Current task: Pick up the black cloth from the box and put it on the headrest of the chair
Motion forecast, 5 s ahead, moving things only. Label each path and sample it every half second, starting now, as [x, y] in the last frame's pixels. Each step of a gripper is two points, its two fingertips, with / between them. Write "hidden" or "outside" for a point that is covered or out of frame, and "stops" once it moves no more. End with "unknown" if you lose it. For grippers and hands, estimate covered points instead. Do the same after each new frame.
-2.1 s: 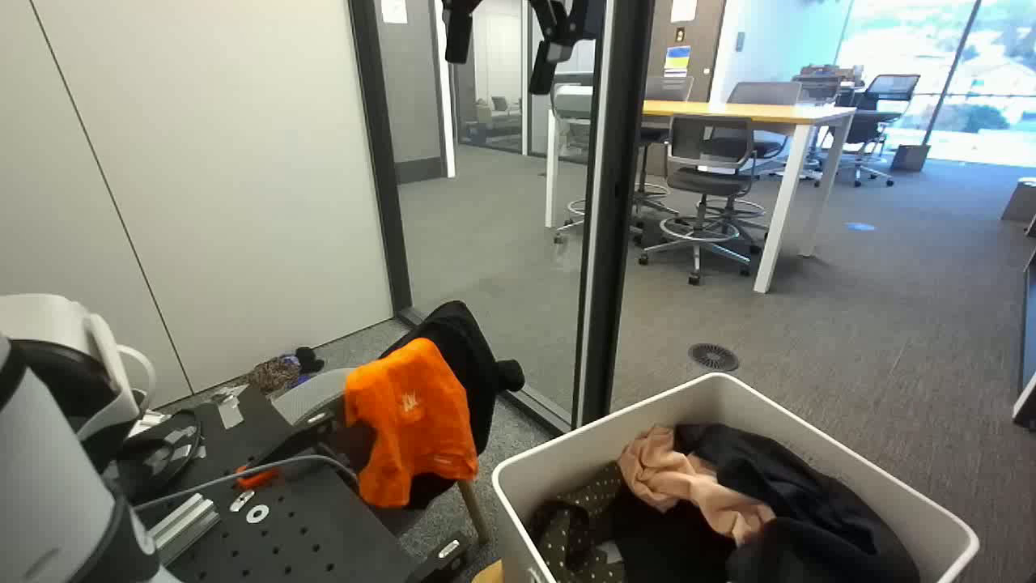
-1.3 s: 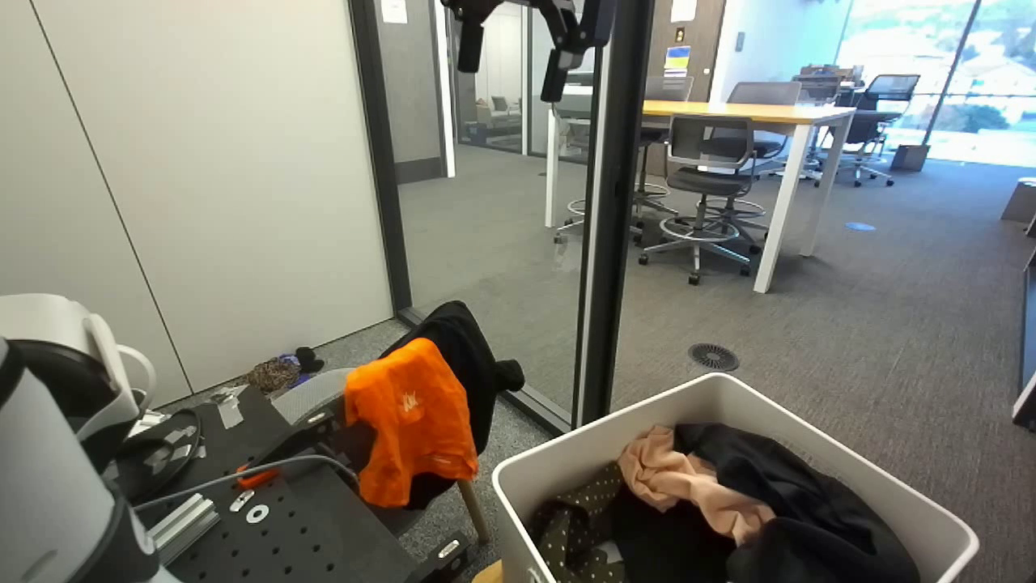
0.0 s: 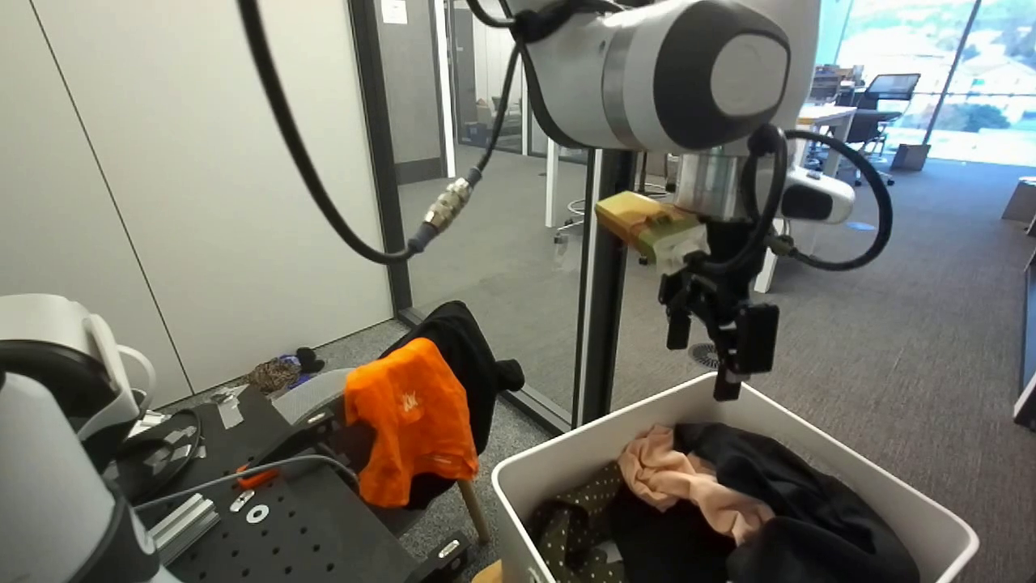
gripper: [726, 397]/[678, 351] [735, 462]/[701, 408] [753, 513]/[715, 454] [777, 547]/[735, 482] [802, 573]/[755, 505] outside/[765, 520] outside/[773, 526] outside/[776, 528] outside/[786, 555] [800, 577]/[797, 572] [770, 544]/[767, 539]

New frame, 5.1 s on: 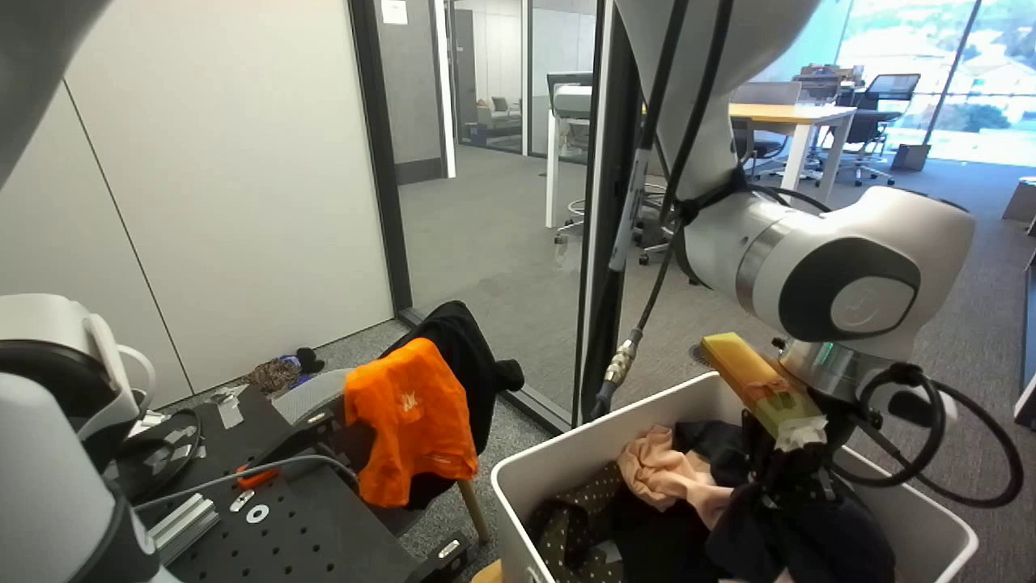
black cloth: [788, 512] [742, 446] [689, 378] [627, 309] [521, 240] [490, 246] [460, 253] [448, 276] [446, 292] [441, 306] [432, 315]
gripper: [758, 517]/[755, 512] [718, 408]/[715, 404] [669, 295]/[666, 292] [581, 194]/[577, 192] [514, 139]/[510, 137] [478, 134]/[474, 133] [454, 145]/[450, 144] [424, 176]/[420, 175] [405, 208]/[401, 207] [381, 239]/[377, 237] [362, 271]/[359, 270]

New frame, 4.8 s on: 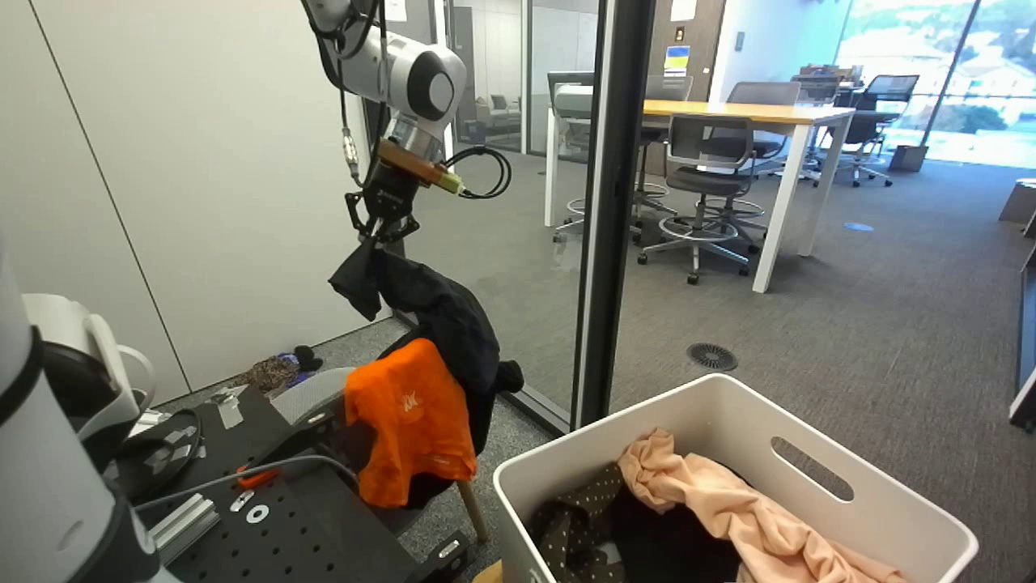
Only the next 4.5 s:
black cloth: [432, 313] [431, 319] [431, 323] [442, 334] stops
gripper: [366, 262]/[362, 260] [363, 275]/[359, 273] [370, 273]/[360, 269] [385, 267]/[349, 251] [431, 258]/[382, 246] [467, 224]/[408, 215] [460, 190]/[396, 181] [429, 147]/[367, 141] [392, 101]/[335, 103] [400, 100]/[347, 96]

